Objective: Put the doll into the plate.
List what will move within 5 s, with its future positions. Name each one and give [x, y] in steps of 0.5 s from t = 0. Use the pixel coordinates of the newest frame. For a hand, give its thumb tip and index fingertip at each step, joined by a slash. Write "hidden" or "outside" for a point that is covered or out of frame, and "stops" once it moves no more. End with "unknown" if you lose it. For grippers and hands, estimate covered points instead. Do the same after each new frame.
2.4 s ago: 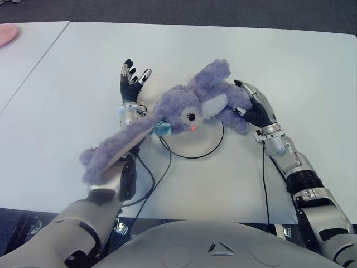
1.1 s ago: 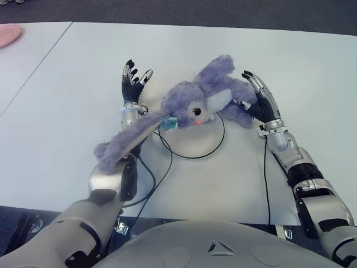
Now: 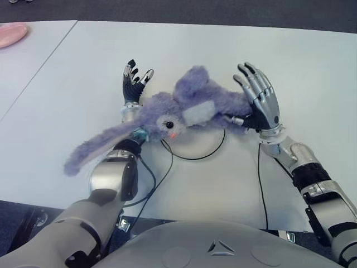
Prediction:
purple plush rabbit doll: [172, 110] [174, 106] [177, 107] [180, 107] [180, 106] [182, 105] [185, 107] [185, 106] [185, 106] [184, 106] [188, 105]
right robot hand: [223, 117]/[234, 76] [212, 140]/[218, 104] [212, 145]/[213, 117] [214, 143]/[214, 114] [218, 140]/[229, 100] [233, 130]/[265, 69] [258, 123]/[301, 46] [260, 125]/[301, 45] [260, 124]/[301, 44] [257, 113]/[297, 40] [269, 96]/[301, 43]

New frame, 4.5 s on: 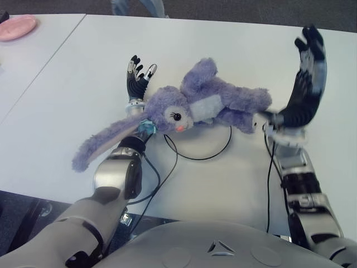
purple plush rabbit doll: [184, 106] [188, 105] [192, 105] [196, 104] [186, 99] [180, 93] [178, 92] [174, 94] [169, 99] [162, 102] [162, 102]
left robot hand: [155, 65]/[135, 56] [155, 64]/[135, 54] [155, 62]/[136, 52] [155, 61]/[136, 51] [147, 60]/[127, 51] [144, 61]/[125, 52] [144, 62]/[124, 52] [145, 67]/[124, 56] [146, 73]/[126, 61] stops
right robot hand: [257, 113]/[297, 40] [269, 96]/[301, 43] [280, 79]/[305, 47] [292, 63]/[308, 51] [277, 66]/[294, 55] [270, 64]/[289, 49] [259, 71]/[271, 52] [249, 81]/[259, 55] [242, 88]/[252, 61] [235, 92]/[245, 64] [235, 92]/[245, 64]

